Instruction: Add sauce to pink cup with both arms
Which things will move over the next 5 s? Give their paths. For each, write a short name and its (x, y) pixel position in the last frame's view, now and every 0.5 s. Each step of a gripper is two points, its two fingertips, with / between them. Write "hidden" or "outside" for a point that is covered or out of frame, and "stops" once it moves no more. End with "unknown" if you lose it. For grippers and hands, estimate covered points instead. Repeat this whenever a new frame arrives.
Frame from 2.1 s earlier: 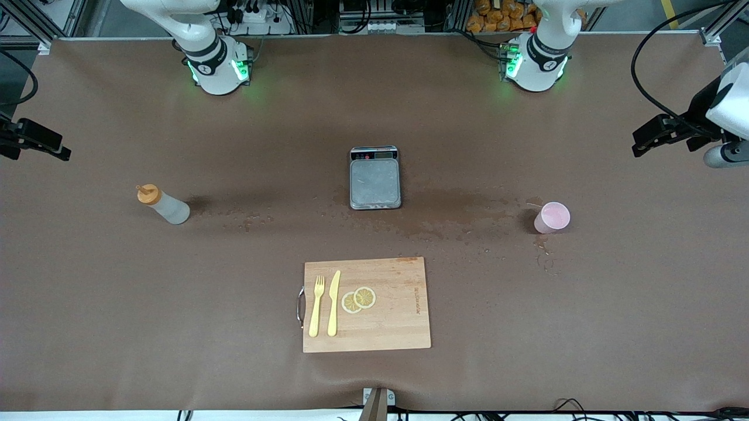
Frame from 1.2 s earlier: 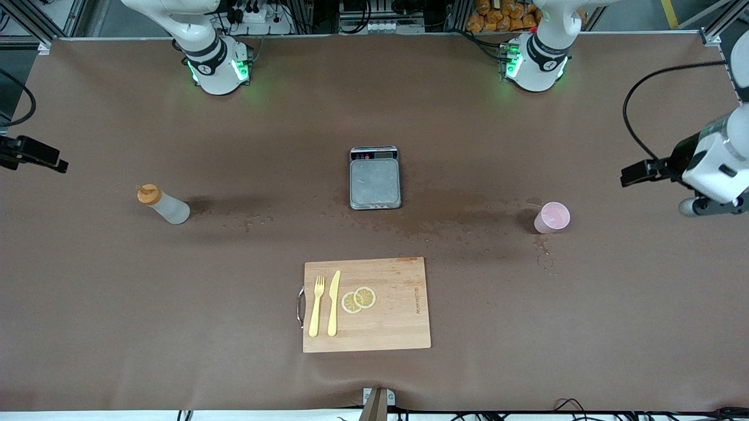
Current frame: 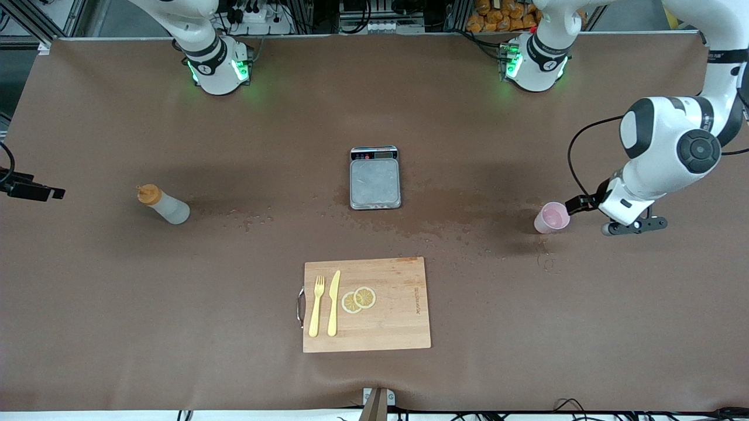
pink cup: (551, 218) (551, 218) (551, 218) (550, 217) (547, 217) (525, 215) (460, 194) (404, 174) (384, 171) (376, 170) (374, 174)
robot's left gripper: (570, 213)/(603, 208) (561, 209)/(589, 206) (553, 214)/(578, 211) (555, 216)/(569, 214) (561, 216)/(562, 216) (541, 215)/(542, 214) (467, 186)/(468, 186) (414, 165)/(415, 165) (392, 162)/(393, 161) (384, 161)/(384, 160) (383, 167)/(384, 166)
robot's right gripper: (33, 180)/(62, 194) (52, 181)/(71, 199) (82, 188)/(95, 210) (105, 194)/(112, 217) (133, 195)/(136, 222) (141, 192)/(143, 219) (154, 192)/(159, 218) (161, 190)/(168, 216) (167, 191)/(173, 211) (168, 193)/(172, 207) (160, 193)/(166, 210)

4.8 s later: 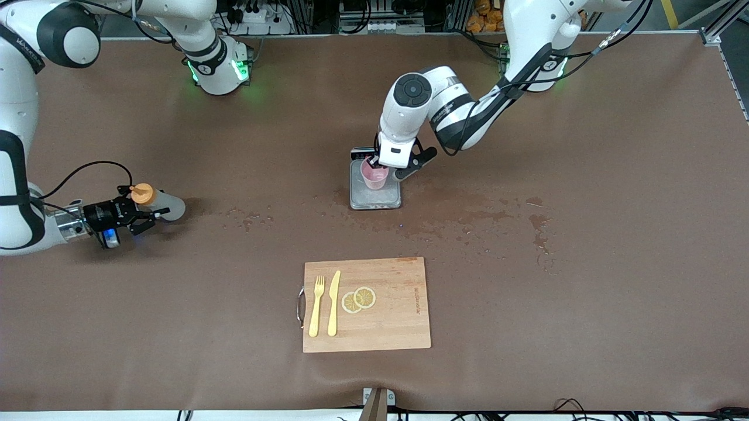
squeeze bottle with orange cap: (159, 202) (154, 203) (163, 196) (204, 188) (261, 173) (288, 161) (296, 147) (303, 146) hidden (293, 158) (258, 161)
robot's left gripper: (383, 164)/(383, 164) (380, 169)/(384, 166) (379, 184)/(401, 168) (435, 207)/(463, 185) (520, 228)/(556, 210) (589, 217)/(631, 205) (599, 209)/(643, 197) (624, 183)/(674, 176) (629, 170)/(677, 163) (626, 165)/(674, 158) (626, 159)/(675, 153)
robot's right gripper: (163, 193)/(168, 208) (159, 192)/(167, 210) (167, 185)/(176, 204) (207, 175)/(214, 193) (254, 161)/(257, 178) (276, 148)/(276, 166) (283, 134)/(281, 152) (284, 133)/(282, 150) (282, 141)/(279, 155) (281, 144)/(279, 158) (235, 151)/(237, 166)

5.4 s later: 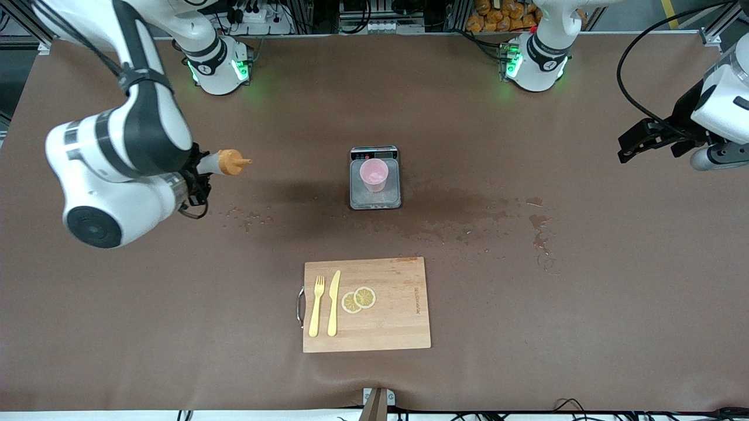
squeeze bottle with orange cap: (219, 164) (164, 164) (137, 166) (132, 174) (130, 182) (144, 185) (152, 190) (160, 192) stops
robot's right gripper: (205, 153)/(210, 169) (163, 155)/(172, 171) (139, 157)/(150, 171) (124, 165)/(134, 179) (133, 172)/(141, 185) (147, 176)/(154, 188) (156, 181)/(163, 193) (158, 183)/(165, 196) (156, 182)/(165, 199) (134, 183)/(147, 206) (111, 182)/(126, 206)

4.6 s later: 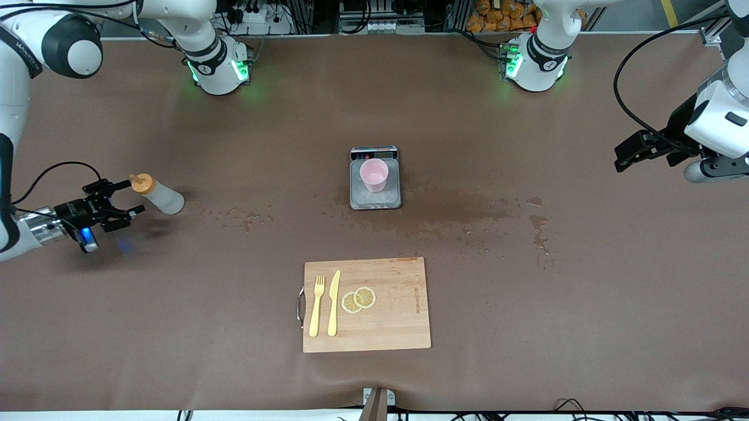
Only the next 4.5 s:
robot's right gripper: (130, 183)/(143, 206) (108, 182)/(124, 206) (91, 177)/(112, 203) (84, 168)/(109, 193) (89, 169)/(119, 193) (86, 166)/(120, 182) (84, 158)/(120, 167) (67, 153)/(106, 159) (21, 150)/(67, 159) (11, 154)/(59, 163)

